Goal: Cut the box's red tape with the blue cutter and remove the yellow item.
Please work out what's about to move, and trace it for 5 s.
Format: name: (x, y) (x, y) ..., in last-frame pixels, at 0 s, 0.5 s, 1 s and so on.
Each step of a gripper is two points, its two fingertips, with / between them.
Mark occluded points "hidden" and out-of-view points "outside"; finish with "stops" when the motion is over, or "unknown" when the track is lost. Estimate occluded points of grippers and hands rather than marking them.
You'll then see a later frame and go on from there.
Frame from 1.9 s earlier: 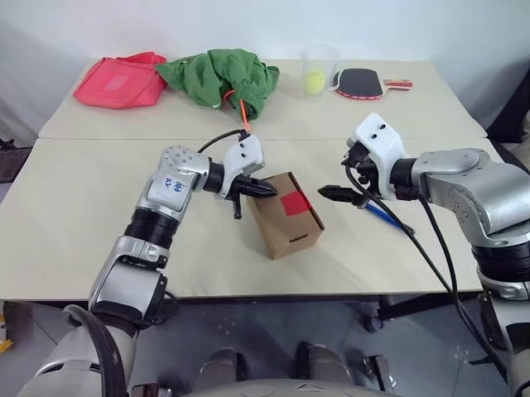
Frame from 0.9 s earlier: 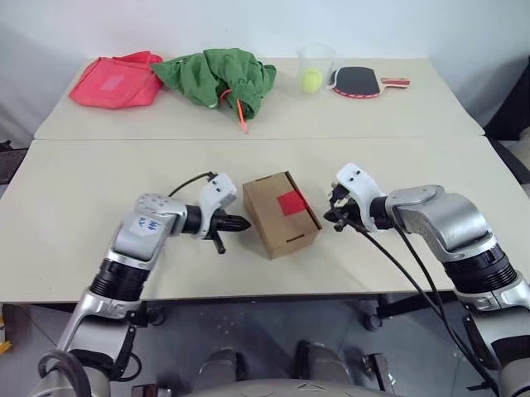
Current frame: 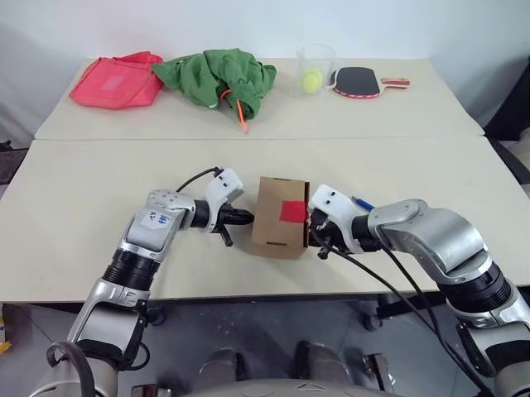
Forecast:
left gripper: (253, 220)/(254, 217) (241, 209)/(242, 206) (257, 182)/(259, 180) (274, 187)/(276, 185) (278, 205)/(279, 202) (278, 204)/(279, 201) (276, 205)/(278, 202) (273, 207)/(275, 205) (267, 212)/(269, 210) (259, 217)/(261, 215) (261, 216)/(263, 213)
right gripper: (305, 238)/(306, 234) (328, 215)/(330, 212) (326, 190)/(335, 181) (310, 201)/(338, 179) (300, 206)/(330, 193) (311, 223)/(340, 209) (322, 244)/(348, 225) (322, 249)/(343, 232) (312, 243)/(319, 239) (303, 231)/(307, 230) (296, 228)/(298, 226)

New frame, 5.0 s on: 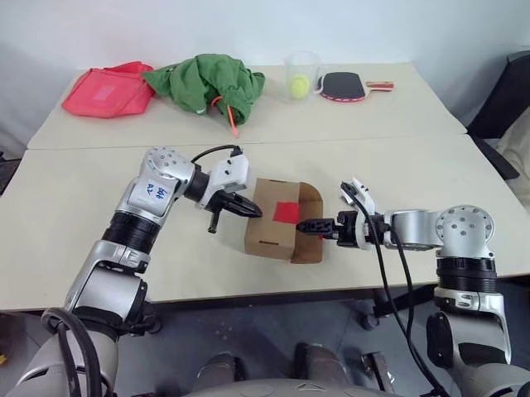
cardboard box with red tape: (282, 220) (283, 220) (285, 217) (288, 208) (283, 198) (277, 198) (273, 199) (275, 204) (277, 208) (280, 213) (286, 215)
yellow and white plush toy: hidden hidden hidden hidden hidden hidden hidden hidden (249, 220) (249, 221) (261, 225)
left gripper: (261, 216)/(263, 213) (264, 214)/(266, 211) (267, 207)/(269, 204) (263, 203)/(264, 200) (252, 204)/(253, 202) (247, 226)/(248, 223) (243, 166)/(244, 164) (244, 188)/(246, 185) (245, 209)/(247, 207) (219, 226)/(221, 223) (231, 235)/(233, 232)
right gripper: (296, 227)/(298, 225) (299, 235)/(303, 232) (304, 230)/(307, 228) (306, 214)/(310, 212) (298, 197)/(301, 194) (283, 197)/(287, 194) (282, 198)/(286, 196) (296, 201)/(299, 199) (309, 204)/(312, 202) (322, 211)/(325, 208) (325, 217)/(328, 214)

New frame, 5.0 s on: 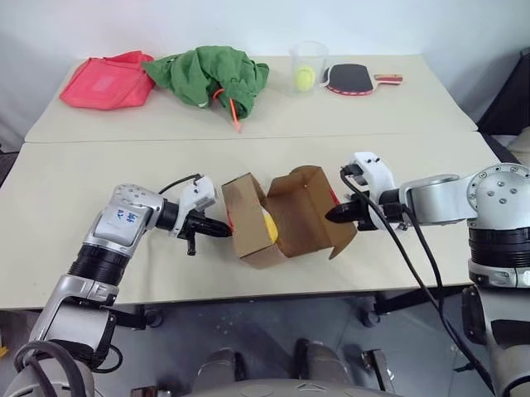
cardboard box with red tape: (286, 215) (287, 209) (287, 206) (284, 205) (284, 208) (287, 218) (291, 223) (296, 222) stops
left gripper: (231, 235)/(233, 232) (221, 164)/(223, 161) (267, 219)/(268, 217) (245, 223)/(247, 220) (227, 235)/(229, 233) (233, 234)/(235, 232) (237, 233)/(238, 231) (233, 224)/(234, 222) (226, 195)/(227, 188) (257, 209)/(263, 180) (261, 228)/(274, 195)
right gripper: (325, 217)/(328, 214) (319, 207)/(322, 204) (317, 202)/(320, 199) (321, 197)/(325, 195) (324, 200)/(327, 197) (322, 223)/(325, 220) (325, 235)/(333, 229) (334, 222)/(359, 202) (346, 213)/(363, 182) (348, 235)/(359, 196) (348, 236)/(364, 192)

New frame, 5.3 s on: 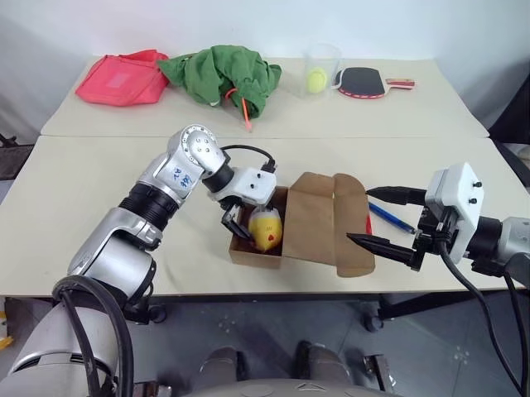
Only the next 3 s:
yellow and white plush toy: (265, 227) (268, 221) (227, 213) (185, 205) (163, 206) (159, 206) (160, 202)
left gripper: (253, 241)/(272, 212) (266, 222)/(274, 212) (226, 214)/(231, 206) (187, 206)/(187, 200) (171, 214)/(162, 202) (164, 213)/(142, 193) (161, 184)/(131, 156)
right gripper: (346, 235)/(365, 192) (349, 226)/(369, 183) (339, 215)/(352, 171) (328, 204)/(336, 159) (315, 195)/(317, 151) (312, 185)/(312, 143) (324, 176)/(325, 136)

